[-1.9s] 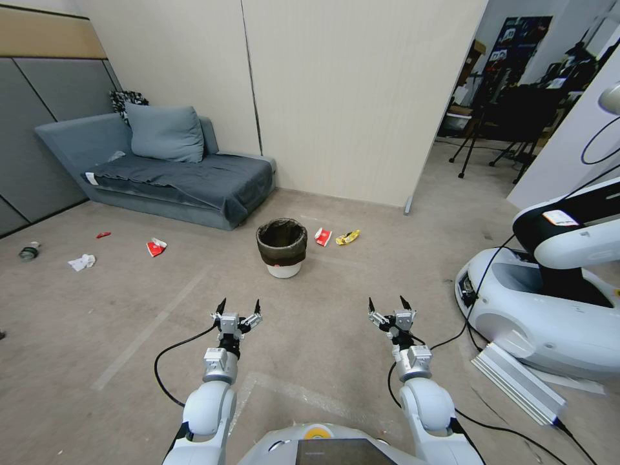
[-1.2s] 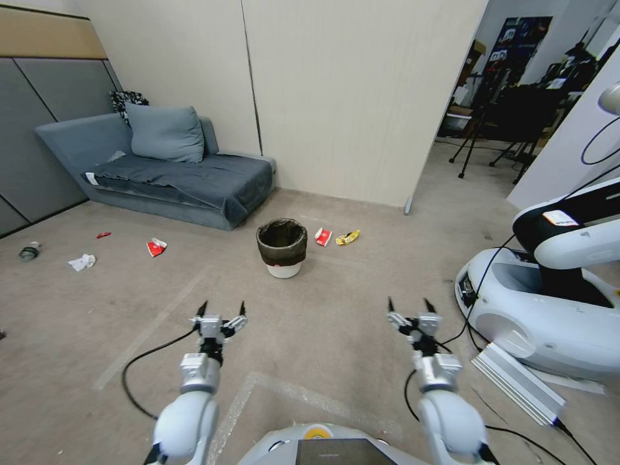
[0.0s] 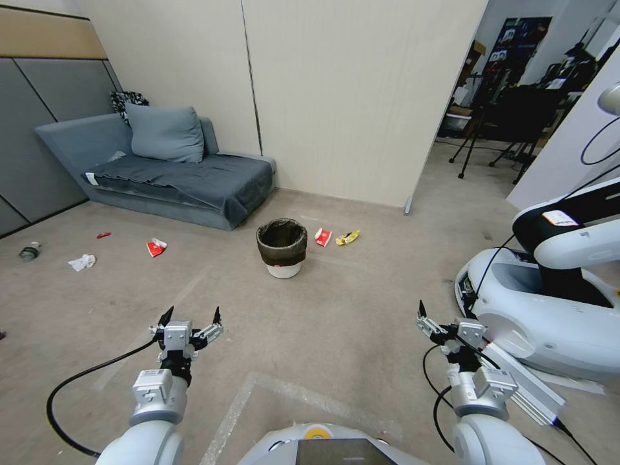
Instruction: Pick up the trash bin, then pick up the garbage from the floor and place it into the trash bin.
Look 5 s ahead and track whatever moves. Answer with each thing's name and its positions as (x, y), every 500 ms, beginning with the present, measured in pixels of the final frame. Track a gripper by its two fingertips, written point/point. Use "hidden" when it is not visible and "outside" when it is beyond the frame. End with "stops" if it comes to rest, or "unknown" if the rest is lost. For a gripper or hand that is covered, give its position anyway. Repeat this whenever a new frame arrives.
trash bin with black liner: (282, 248) (282, 248) (282, 248) (280, 252) (279, 259) (278, 269) (277, 280) (275, 295) (273, 312) (271, 332) (269, 346)
yellow snack wrapper: (348, 237) (348, 237) (348, 237) (348, 241) (349, 247) (351, 254) (353, 262) (356, 274) (359, 285) (362, 299) (365, 308)
crushed red and white paper cup: (323, 236) (323, 236) (323, 236) (323, 240) (323, 246) (324, 253) (325, 261) (327, 272) (328, 283) (330, 296) (331, 306)

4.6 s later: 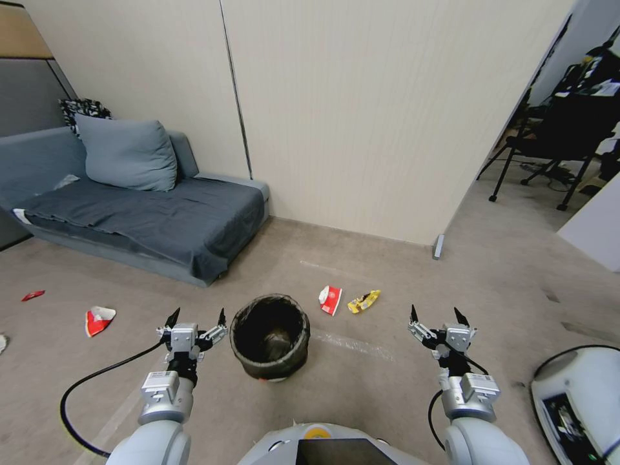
trash bin with black liner: (270, 336) (268, 349) stops
robot's left gripper: (182, 311)/(224, 310) (183, 311)/(225, 311) (192, 312)/(231, 312) (205, 313)/(240, 315) (211, 320)/(244, 320) (216, 330)/(247, 329) (219, 336)/(249, 334) (219, 338)/(249, 335) (222, 340)/(250, 337) (232, 341)/(246, 340) (239, 340)/(241, 340)
robot's right gripper: (454, 310)/(411, 307) (454, 309)/(412, 306) (455, 310)/(412, 306) (455, 316)/(413, 311) (450, 318)/(410, 313) (449, 320)/(409, 315) (447, 321)/(407, 316) (445, 321)/(405, 316) (442, 321)/(403, 317) stops

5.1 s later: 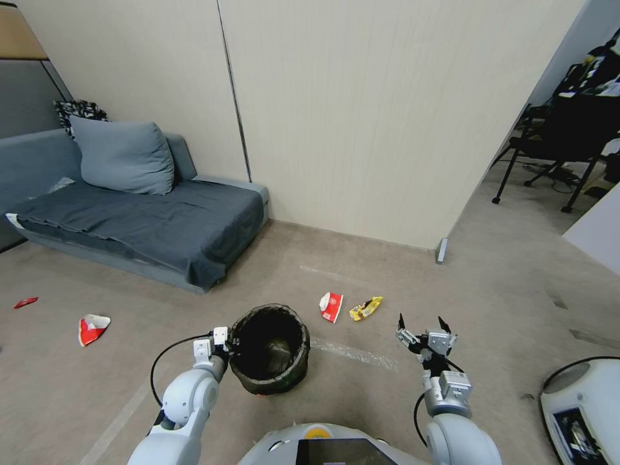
trash bin with black liner: (269, 349) (268, 336) (267, 325) stops
yellow snack wrapper: (365, 309) (365, 309) (365, 309) (365, 309) (365, 309) (366, 313) (367, 321) (371, 331) (374, 339) stops
crushed red and white paper cup: (331, 307) (331, 307) (331, 307) (331, 307) (331, 307) (331, 311) (332, 318) (334, 328) (335, 336) stops
robot's left gripper: (238, 340)/(240, 340) (233, 327)/(234, 327) (232, 309)/(233, 309) (229, 309)/(230, 309) (224, 313)/(225, 313) (223, 314)/(224, 314) (223, 315)/(224, 315) (223, 314)/(224, 313) stops
robot's right gripper: (438, 319)/(399, 316) (443, 317)/(403, 313) (445, 316)/(405, 311) (446, 314)/(407, 309) (446, 313)/(406, 308) (445, 313)/(406, 309) (445, 314)/(406, 309) (445, 314)/(406, 309) (443, 314)/(405, 309) (433, 318)/(400, 311) (422, 325)/(393, 315)

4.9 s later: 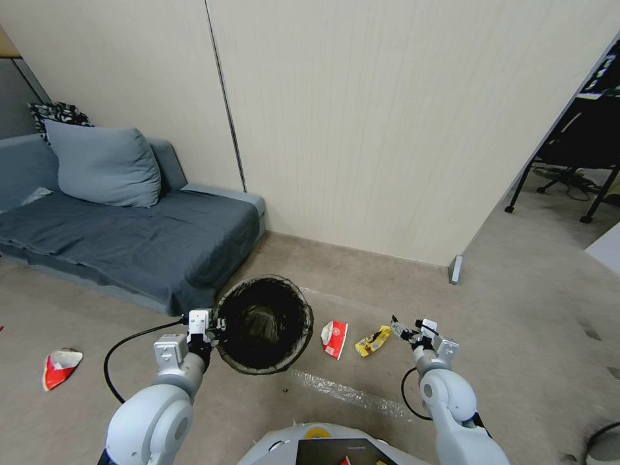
yellow snack wrapper: (374, 341) (374, 341) (374, 341) (374, 341) (374, 341) (374, 341) (374, 342) (380, 344) (381, 345) (391, 303) (391, 272)
robot's right gripper: (426, 322)/(396, 313) (410, 340)/(385, 330) (397, 343)/(373, 334) (394, 335)/(371, 326) (394, 333)/(372, 323) (394, 337)/(372, 327) (387, 334)/(376, 329) (382, 333)/(382, 333) (382, 334)/(382, 334) (392, 290)/(391, 290) (388, 256)/(388, 256)

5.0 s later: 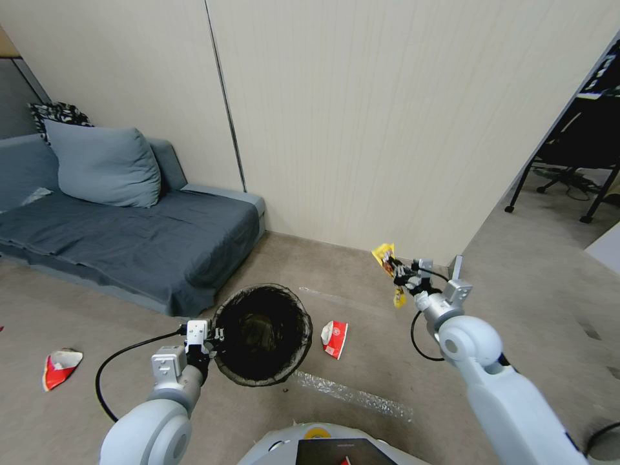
yellow snack wrapper: (391, 272) (359, 264) (307, 278) (270, 303) (268, 319) (276, 338) stops
robot's left gripper: (223, 319)/(224, 319) (228, 315)/(228, 315) stops
robot's right gripper: (388, 256)/(388, 256) (357, 245)/(357, 245) (293, 267)/(293, 267) (256, 293)/(256, 293) (260, 307)/(259, 307) (266, 300)/(250, 313) (274, 265)/(239, 287) (327, 203)/(293, 216) (374, 228)/(346, 235) (366, 291)/(342, 289) (346, 320)/(325, 311)

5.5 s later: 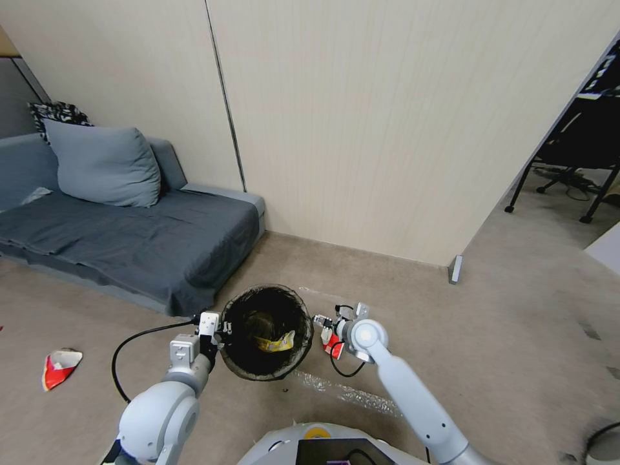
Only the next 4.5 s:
crushed red and white paper cup: (334, 338) (334, 338) (334, 338) (334, 338) (334, 338) (334, 339) (333, 339) (340, 319) (354, 279) (366, 246)
robot's right gripper: (334, 329)/(313, 319) (341, 326)/(319, 318) (341, 331)/(320, 324) (343, 335)/(321, 328) (338, 336)/(323, 332) (336, 340)/(322, 335) (330, 339)/(327, 337) (337, 321)/(337, 321) (353, 275)/(353, 275) (361, 243)/(360, 243)

